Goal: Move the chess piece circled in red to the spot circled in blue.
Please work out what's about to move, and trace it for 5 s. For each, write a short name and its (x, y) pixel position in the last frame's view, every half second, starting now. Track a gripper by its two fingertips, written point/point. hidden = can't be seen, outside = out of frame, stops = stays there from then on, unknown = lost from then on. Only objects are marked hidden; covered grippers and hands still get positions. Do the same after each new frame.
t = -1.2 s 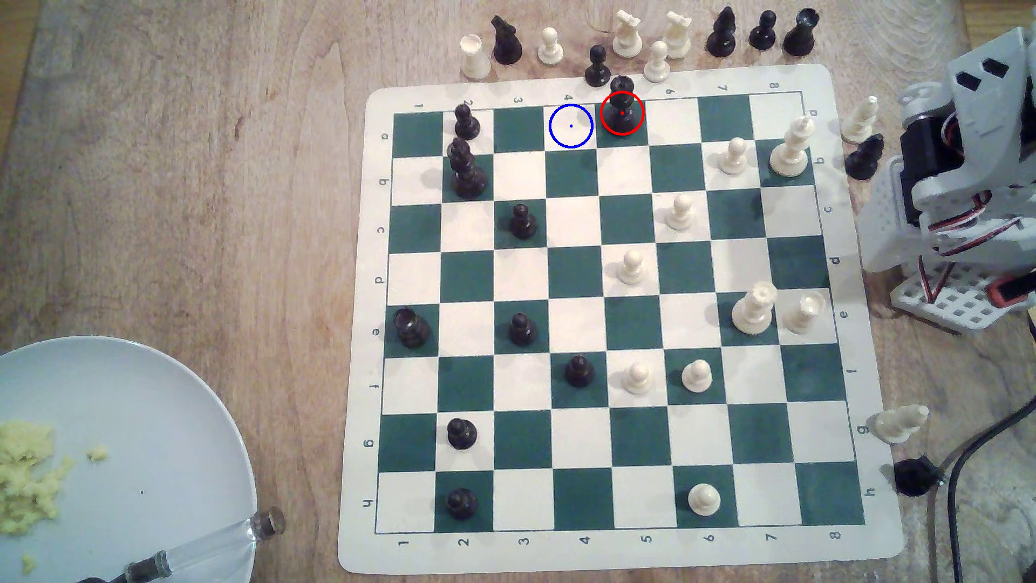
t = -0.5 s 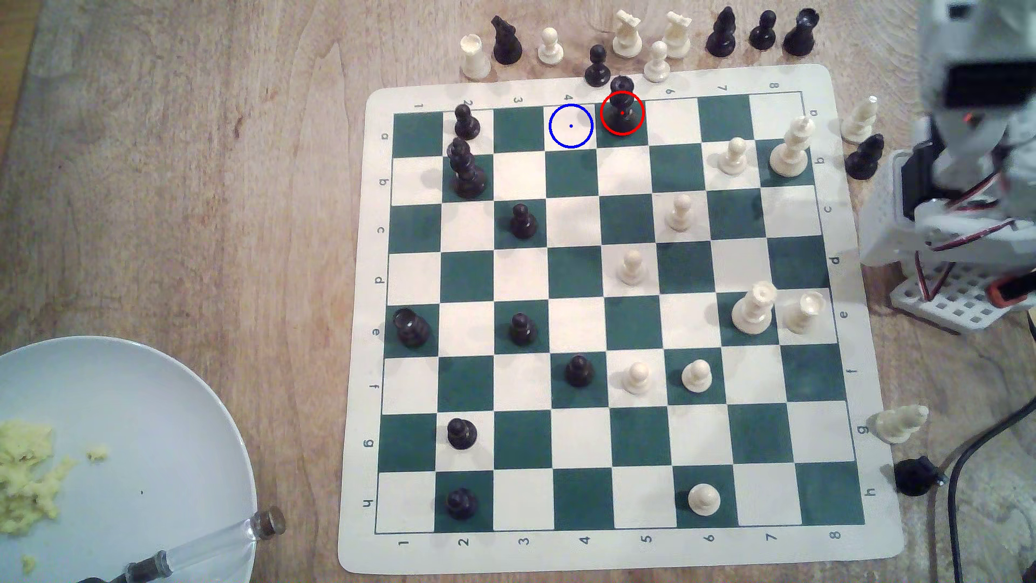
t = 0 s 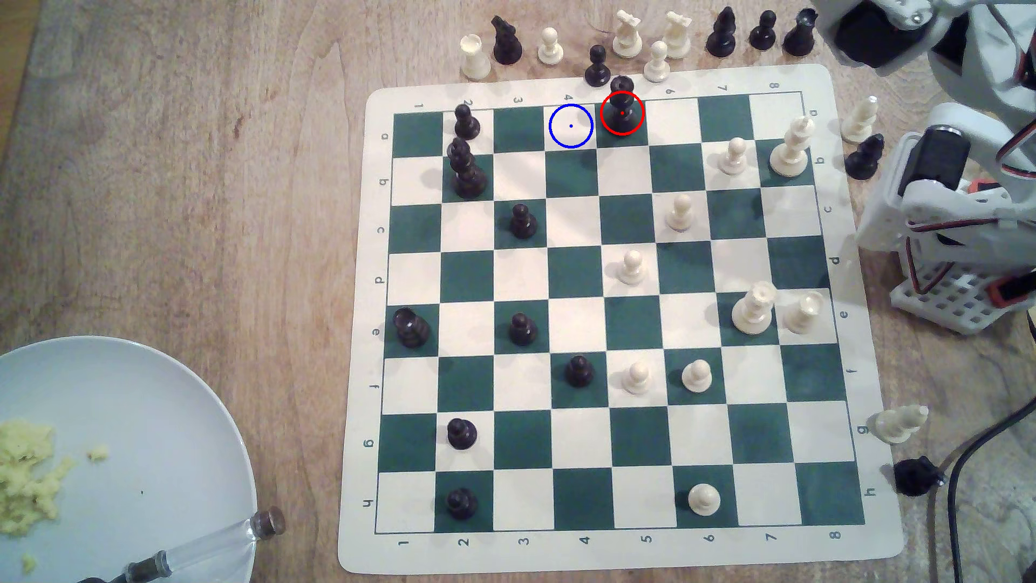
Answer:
black chess piece: (622, 107) (622, 107) (622, 107) (622, 107) (622, 107) (622, 107) (622, 107) (622, 107) (622, 107) (619, 107) (596, 93)
gripper: outside (659, 13)/(660, 12) (633, 52)/(641, 40) (621, 76)/(634, 56) (632, 102)/(645, 82) (624, 112)/(637, 93) (616, 116)/(629, 97) (610, 106)/(623, 88) (606, 108)/(618, 91) (599, 110)/(604, 102) (598, 92)/(604, 83)

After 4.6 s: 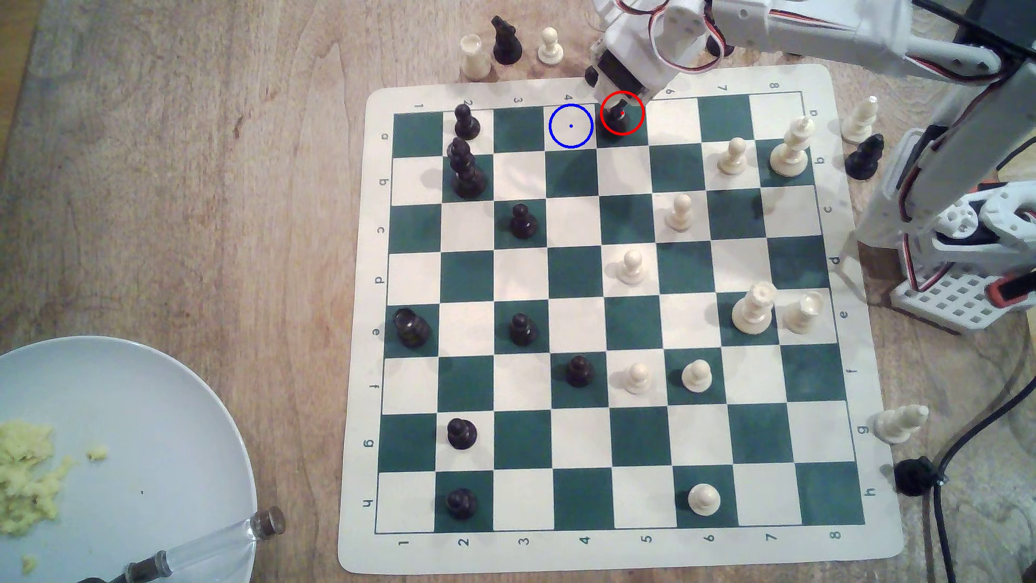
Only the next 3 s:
black chess piece: (618, 107) (590, 89) (574, 101) (566, 113) stops
gripper: (598, 109)/(604, 101) (588, 91)/(593, 82) (564, 108)/(568, 99) (554, 122)/(558, 113) (556, 123)/(559, 114) (556, 122)/(564, 102) (563, 119)/(574, 89)

